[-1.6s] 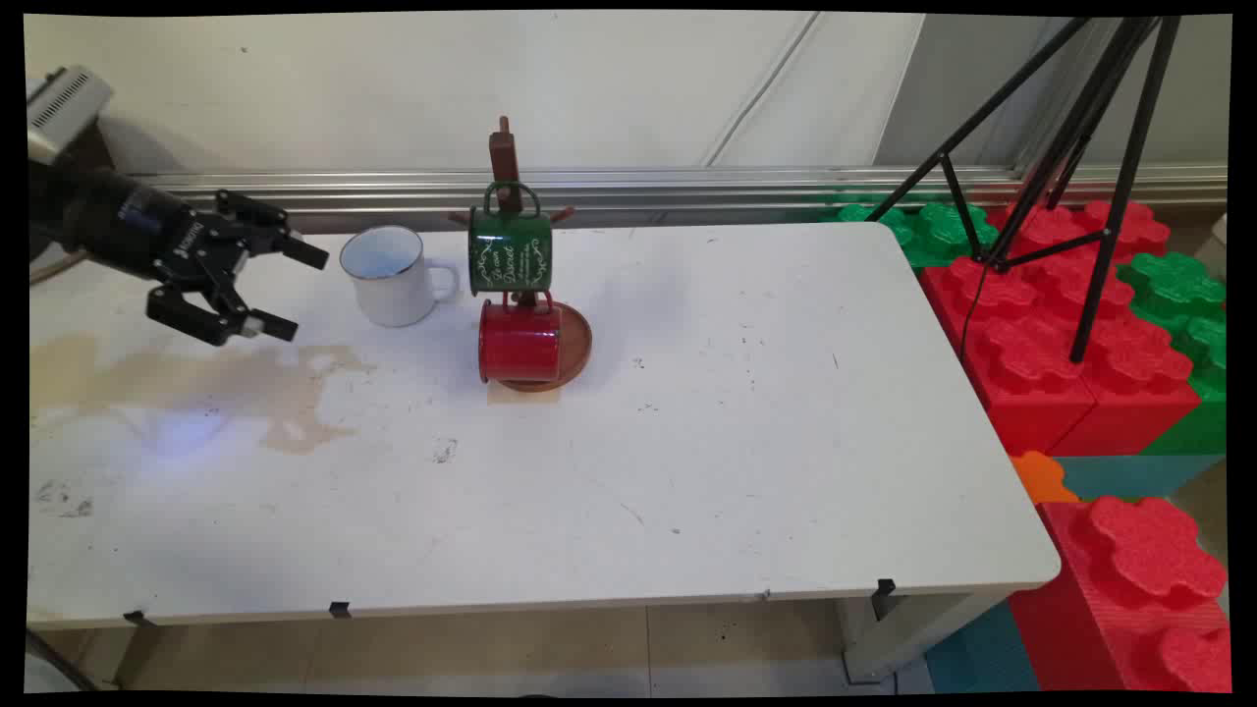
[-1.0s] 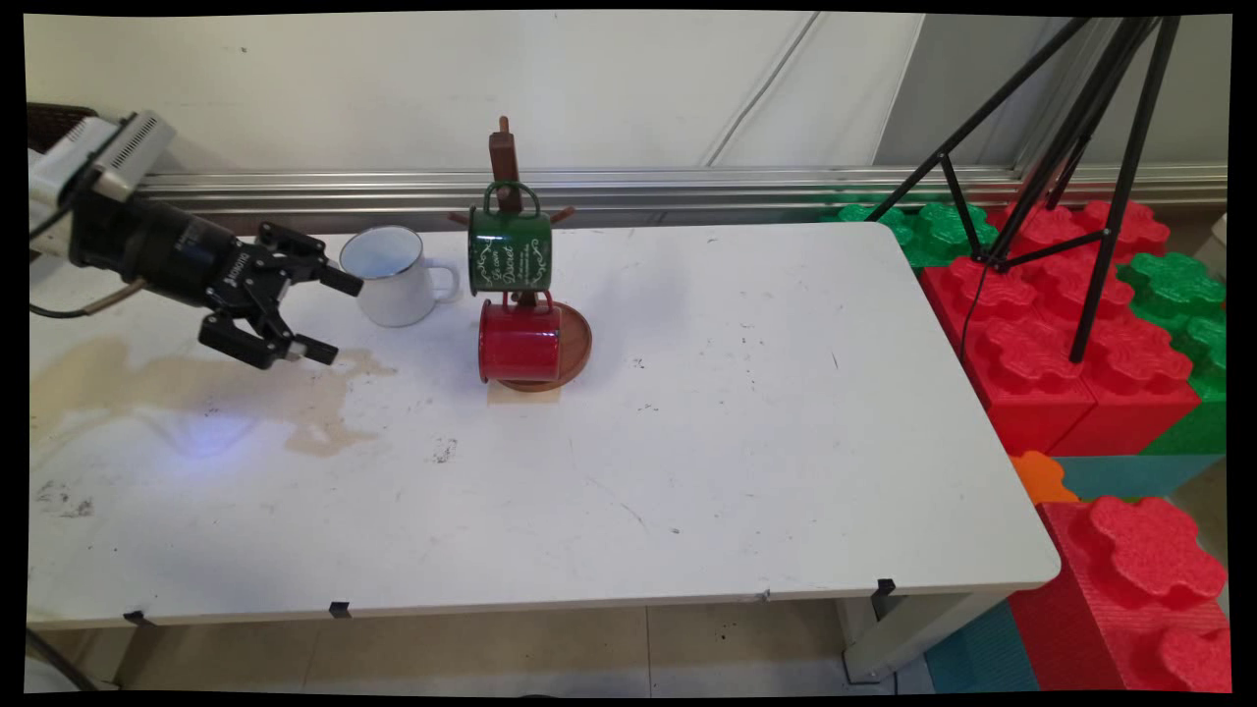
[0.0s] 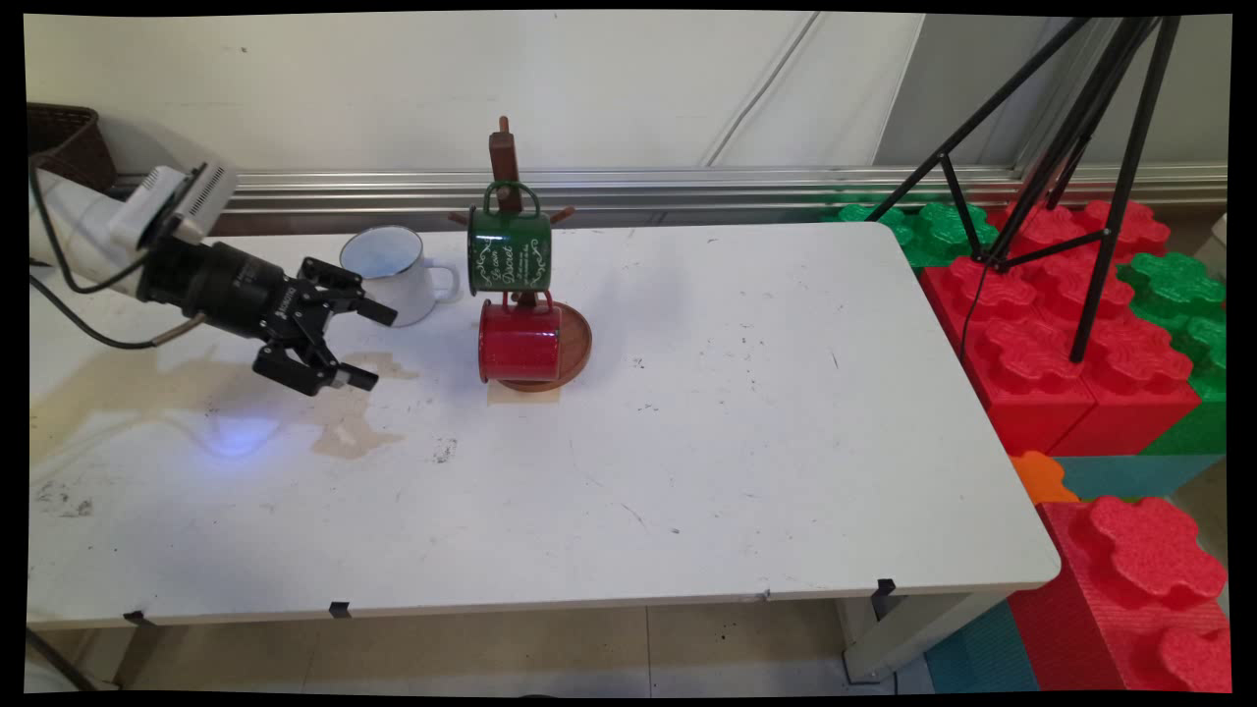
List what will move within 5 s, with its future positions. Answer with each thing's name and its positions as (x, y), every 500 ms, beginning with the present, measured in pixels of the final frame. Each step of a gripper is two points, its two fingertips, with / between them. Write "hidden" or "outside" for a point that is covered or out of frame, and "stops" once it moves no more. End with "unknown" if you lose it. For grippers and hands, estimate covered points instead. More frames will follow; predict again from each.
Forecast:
robot gripper: (395, 318)/(375, 381) (414, 319)/(397, 380) (432, 320)/(419, 379) (451, 320)/(441, 377) (471, 325)/(461, 381) (488, 329)/(481, 383) (498, 326)/(494, 376) (505, 327)/(503, 375) (508, 336)/(506, 383) (509, 341)/(507, 388) (516, 354)/(516, 384)

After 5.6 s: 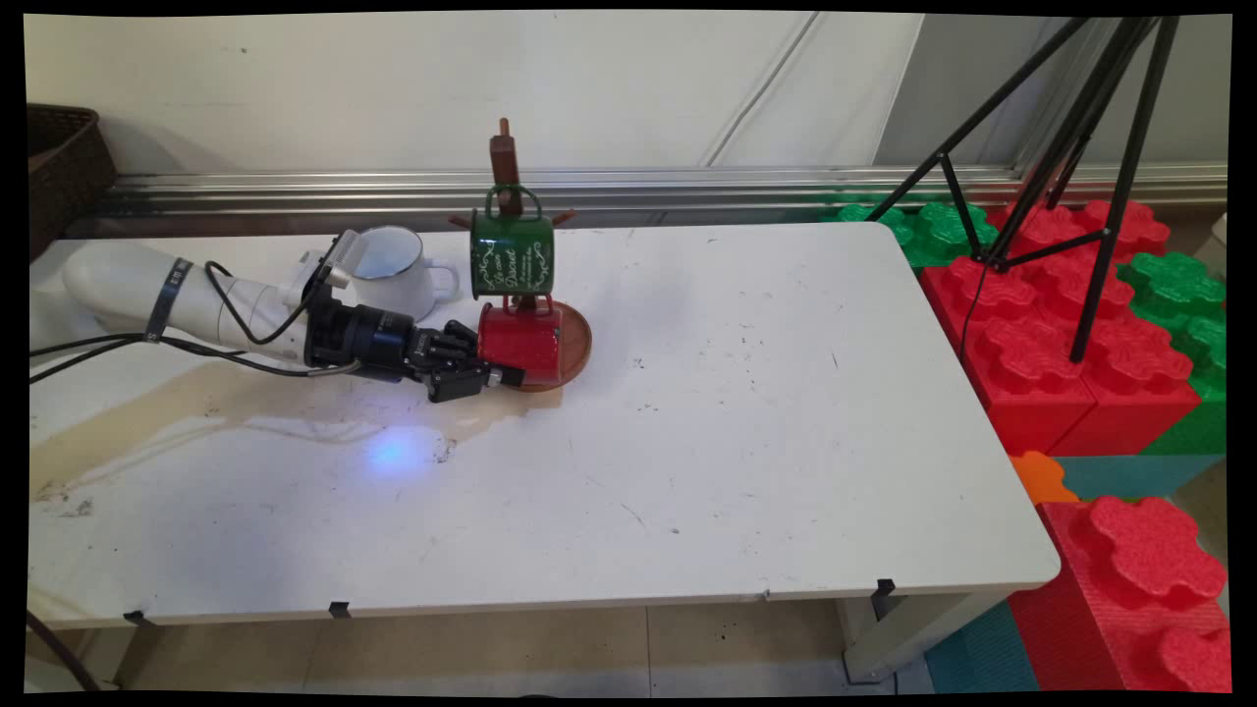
red mug: (521, 342) (519, 344) (515, 344) (503, 345) (489, 346) (463, 355) (437, 364) (402, 359) (362, 346) (322, 335) (296, 343)
robot gripper: (522, 369)/(522, 377) (521, 371)/(521, 379) (517, 371)/(517, 379) (503, 375)/(502, 383) (487, 379)/(485, 387) (458, 390)/(455, 398) (428, 400)/(425, 408) (392, 397)/(388, 405) (351, 385)/(348, 393) (311, 373)/(308, 381) (284, 378)/(280, 386)

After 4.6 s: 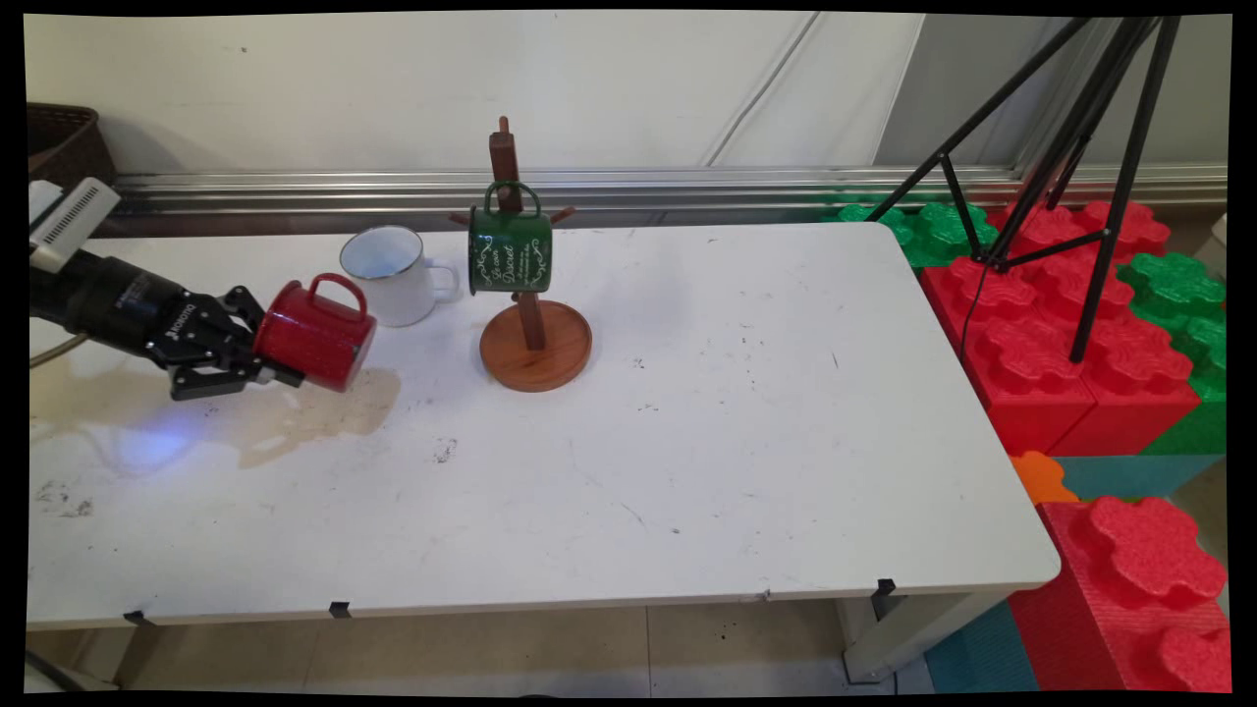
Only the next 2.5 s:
red mug: (314, 334) (291, 345) (274, 357) (267, 374) (259, 393) (255, 409)
robot gripper: (304, 371)/(301, 379) (279, 380)/(275, 388) (260, 391)/(256, 399) (250, 407)/(246, 415) (241, 426)/(237, 434) (236, 442)/(232, 450)

